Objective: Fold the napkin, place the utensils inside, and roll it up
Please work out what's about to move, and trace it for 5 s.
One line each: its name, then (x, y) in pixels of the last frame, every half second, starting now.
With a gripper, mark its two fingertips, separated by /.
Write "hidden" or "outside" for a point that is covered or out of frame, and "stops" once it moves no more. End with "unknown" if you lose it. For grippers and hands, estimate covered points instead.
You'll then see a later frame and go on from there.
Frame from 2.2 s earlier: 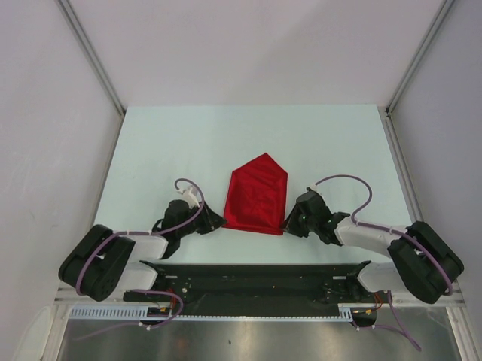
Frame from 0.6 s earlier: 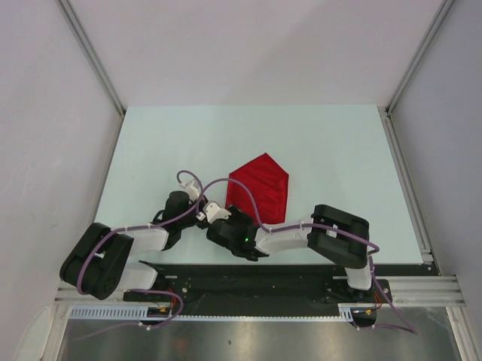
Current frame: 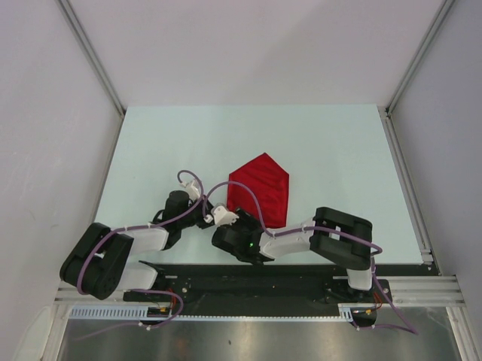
red cloth napkin: (258, 196) (258, 196) (258, 196) (258, 196) (258, 196) (258, 196) (258, 196) (256, 200) (255, 205) stops
robot's left gripper: (227, 216)/(227, 216) (227, 217)/(229, 217) (222, 222)/(228, 220) (223, 222)/(229, 220) (230, 222)/(230, 222) (231, 219)/(231, 219) (231, 219)/(232, 219) (214, 217)/(225, 214) (204, 221)/(218, 220) (212, 226)/(226, 228) (217, 222)/(228, 224)
robot's right gripper: (241, 225)/(251, 214) (240, 226)/(249, 215) (237, 225)/(247, 214) (237, 225)/(246, 214) (236, 226)/(246, 215) (243, 224)/(253, 215) (249, 223)/(250, 222) (244, 227)/(244, 227) (239, 231)/(239, 231) stops

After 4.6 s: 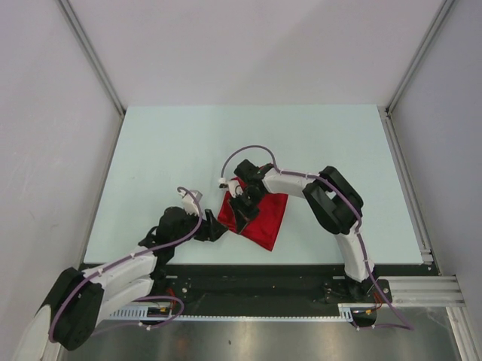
robot's left gripper: (213, 224)/(227, 227) (218, 220)/(228, 222) (223, 219)/(229, 220) (225, 219)/(225, 219) (225, 215)/(225, 215) (224, 215)/(224, 215) (224, 215)/(224, 215) (223, 214)/(223, 214) (222, 215)/(224, 214) (202, 214)/(216, 213) (207, 218)/(222, 220)
robot's right gripper: (238, 233)/(238, 233) (238, 232)/(238, 232) (238, 232)/(238, 232) (238, 232)/(238, 232) (242, 230)/(251, 226) (233, 236)/(245, 220) (227, 235)/(239, 218) (229, 231)/(238, 220) (235, 226)/(235, 226) (232, 228)/(232, 228) (233, 232)/(233, 232)

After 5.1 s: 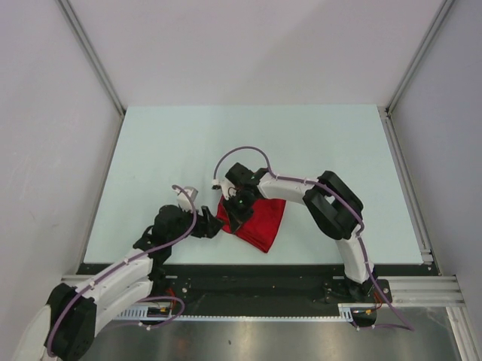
robot's left gripper: (209, 219)/(223, 222) (214, 215)/(227, 220) (219, 215)/(229, 219) stops
robot's right gripper: (233, 231)/(233, 231) (233, 231)/(233, 231) (233, 230)/(233, 230) (234, 230)/(234, 230) (244, 231)/(252, 229) (250, 239)/(259, 231) (258, 233)/(262, 230) (264, 231)/(268, 228) (255, 228)/(270, 217) (229, 224)/(240, 208) (225, 222)/(233, 205)

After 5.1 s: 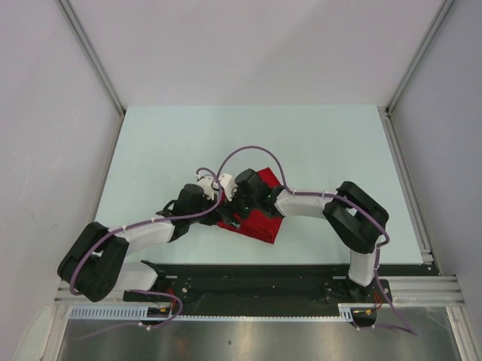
robot's left gripper: (222, 215)/(222, 215) (222, 215)/(222, 215) (222, 215)/(222, 215) (224, 215)/(224, 215) (224, 214)/(224, 214) (217, 209)/(227, 210) (211, 213)/(224, 214) (218, 213)/(221, 213) (222, 209)/(222, 209) stops
robot's right gripper: (225, 222)/(234, 206) (227, 228)/(235, 213) (229, 227)/(239, 211) (232, 220)/(242, 205) (238, 226)/(241, 221) (239, 221)/(240, 220) (238, 221)/(239, 220) (239, 220)/(239, 220) (234, 224)/(245, 210) (230, 235)/(238, 219) (232, 223)/(237, 214)

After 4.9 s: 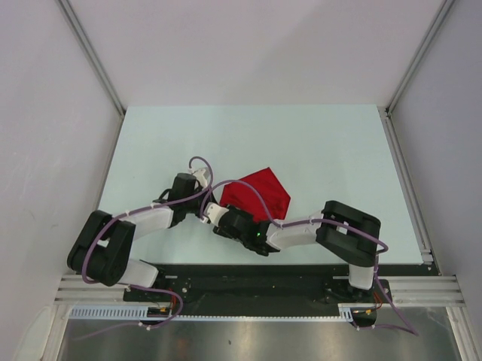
robot's left gripper: (223, 212)/(223, 212) (222, 211)/(225, 211) (213, 208)/(225, 206) (218, 210)/(230, 208) (214, 211)/(227, 213) (221, 212)/(233, 218) (225, 219)/(235, 224) (226, 218)/(231, 220) stops
robot's right gripper: (232, 225)/(238, 213) (233, 220)/(233, 220) (233, 227)/(233, 227) (234, 232)/(234, 232) (234, 229)/(234, 229) (235, 228)/(235, 228) (235, 228)/(235, 228) (236, 227)/(236, 227) (236, 227)/(236, 227) (244, 220)/(249, 218) (251, 228)/(261, 215)

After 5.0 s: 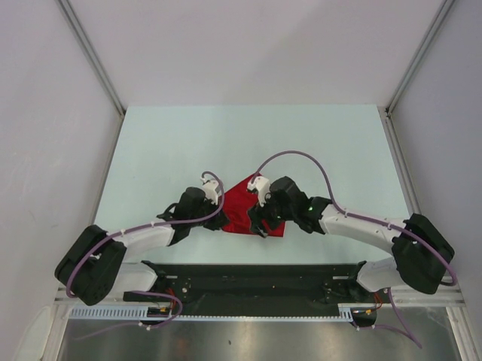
robot's left gripper: (229, 220)/(229, 220) (229, 220)/(229, 220) (228, 220)/(228, 220) (228, 220)/(228, 220) (228, 219)/(228, 219) (228, 219)/(228, 219) (229, 219)/(229, 219) (229, 219)/(229, 219) (224, 213)/(231, 214) (210, 215)/(224, 215) (213, 215)/(228, 217)
robot's right gripper: (251, 229)/(261, 216) (259, 237)/(269, 223) (266, 238)/(275, 229) (266, 239)/(276, 230) (246, 224)/(256, 211) (239, 233)/(247, 218) (237, 236)/(243, 221) (240, 232)/(245, 218) (241, 231)/(242, 228) (241, 236)/(242, 234) (241, 234)/(242, 233)

